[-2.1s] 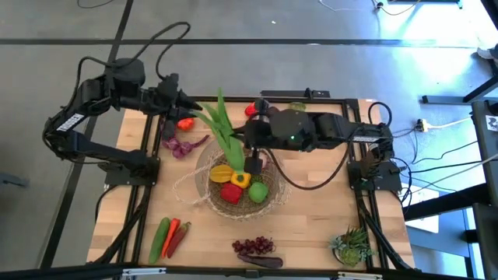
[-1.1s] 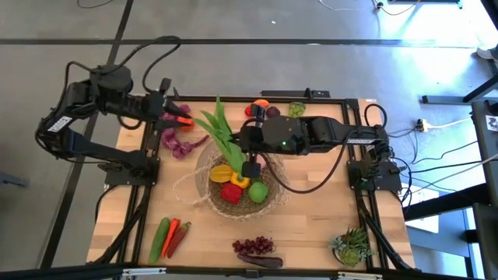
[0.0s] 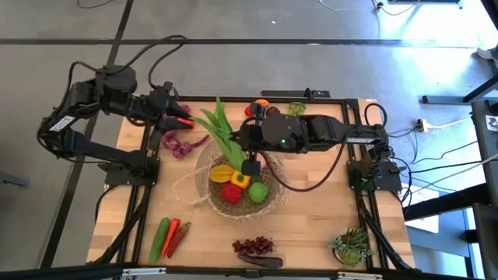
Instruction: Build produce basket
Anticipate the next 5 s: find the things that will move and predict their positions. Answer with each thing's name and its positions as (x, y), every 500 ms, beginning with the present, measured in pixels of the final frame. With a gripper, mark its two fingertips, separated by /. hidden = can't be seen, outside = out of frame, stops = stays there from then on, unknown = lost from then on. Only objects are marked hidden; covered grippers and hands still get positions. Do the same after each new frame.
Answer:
leafy green vegetable: (226, 138) (227, 135) (229, 133) (231, 132) (232, 132) (233, 132) (233, 132) (232, 134) (232, 133) (235, 131) (232, 141)
robot's left gripper: (195, 120)/(194, 126) (208, 123)/(208, 129) (219, 119)/(220, 125) (219, 113)/(220, 119) (226, 118)/(226, 124) (227, 120)/(227, 123) (227, 123)/(227, 123) (225, 127)/(226, 127) (225, 134)/(225, 134) (225, 131)/(225, 131) (227, 138)/(227, 138)
robot's right gripper: (227, 136)/(227, 136) (228, 130)/(228, 130) (229, 128)/(229, 128) (229, 128)/(229, 128) (229, 128)/(229, 128) (229, 128)/(229, 128) (229, 128)/(230, 128) (229, 133)/(230, 126) (237, 117)/(241, 109) (240, 118)/(242, 109) (236, 112)/(239, 103)

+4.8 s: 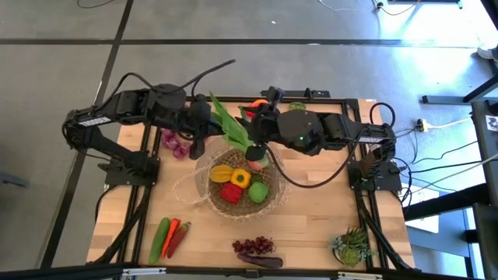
leafy green vegetable: (237, 133) (226, 154) (244, 156) (240, 159) (252, 181) (260, 196) (263, 197) (262, 197) (260, 197) stops
robot's left gripper: (226, 132)/(226, 132) (230, 143)/(230, 143) (231, 145)/(231, 145) (232, 156)/(232, 156) (243, 174)/(243, 174) (253, 194)/(253, 194) (257, 184)/(257, 184) (255, 183)/(255, 183) (251, 191)/(251, 191) stops
robot's right gripper: (236, 117)/(239, 107) (237, 107)/(241, 98) (241, 103)/(246, 94) (243, 103)/(247, 94) (249, 102)/(253, 93) (252, 105)/(256, 96) (254, 103)/(258, 94) (256, 105)/(259, 96) (261, 134)/(261, 125) (272, 173)/(269, 165) (268, 183)/(265, 177)

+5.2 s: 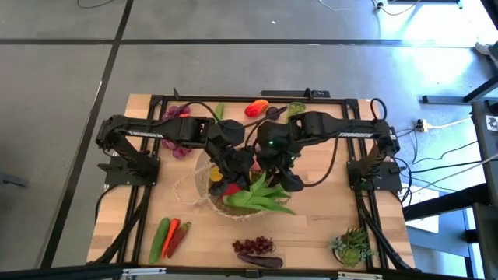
robot's left gripper: (251, 190)/(251, 190) (251, 189)/(251, 189) (252, 187)/(249, 192) (251, 185)/(248, 189) (234, 146)/(234, 151) (211, 135)/(212, 140) (188, 137)/(190, 141) (179, 122)/(182, 125) (183, 104)/(187, 107) (204, 99)/(206, 101) (211, 109)/(214, 110)
robot's right gripper: (270, 190)/(266, 184) (271, 192)/(267, 186) (271, 192)/(267, 186) (272, 189)/(268, 183) (276, 156)/(274, 148) (288, 143)/(287, 135) (292, 140)/(291, 132) (293, 117)/(294, 110) (296, 96)/(298, 89) (284, 85)/(287, 79) (286, 78)/(288, 73)

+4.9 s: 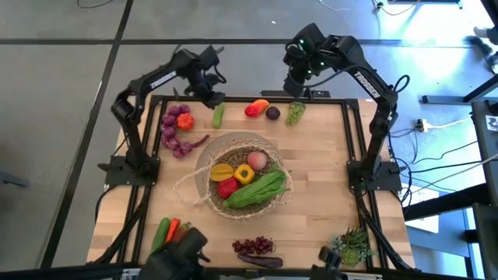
robot's left gripper: (212, 108)/(215, 109) (211, 107)/(214, 108) (211, 108)/(214, 109) (211, 108)/(215, 109) (213, 110)/(217, 111) (215, 108)/(218, 108) (213, 107)/(221, 108) (215, 115)/(222, 117) stops

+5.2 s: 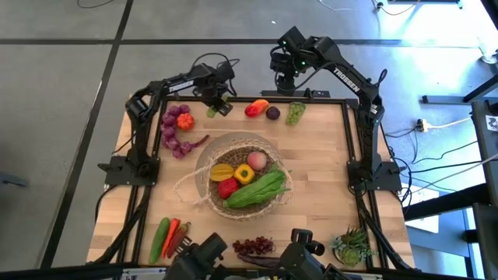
small light green cucumber: (217, 106) (216, 100) (221, 114) (225, 138) (234, 167) (239, 183) (240, 190) (240, 191) (240, 191) (237, 193) (231, 198)
robot's left gripper: (213, 106)/(217, 109) (210, 95)/(214, 99) (220, 117)/(220, 121) (222, 140)/(220, 145) (235, 167)/(234, 173) (230, 182)/(229, 189) (236, 187)/(236, 193) (236, 187)/(236, 193) (236, 188)/(235, 194) (235, 188)/(234, 196) (233, 188)/(232, 196)
robot's right gripper: (277, 81)/(279, 73) (275, 79)/(276, 70) (269, 81)/(271, 73) (269, 108)/(266, 101) (284, 118)/(277, 110) (285, 126)/(278, 118) (286, 133)/(278, 124) (286, 132)/(278, 123) (286, 132)/(278, 123) stops

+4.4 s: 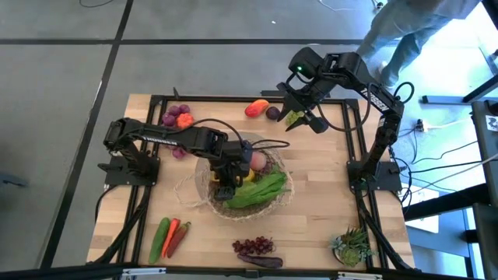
small light green cucumber: (238, 192) (232, 197) (226, 202) (223, 205) stops
robot's left gripper: (235, 188)/(234, 196) (232, 190)/(231, 198) (238, 164)/(238, 173) (234, 117)/(238, 124) (223, 100)/(227, 107) (216, 89)/(220, 95) (213, 84)/(218, 90) (213, 86)/(218, 91) (211, 92)/(215, 97) (209, 90)/(213, 96) (220, 97)/(221, 103)
robot's right gripper: (286, 132)/(278, 123) (287, 131)/(279, 122) (293, 115)/(287, 105) (295, 107)/(290, 97) (284, 87)/(286, 78) (280, 90)/(280, 82) (281, 105)/(280, 98) (279, 105)/(278, 98) (277, 105)/(276, 98) stops

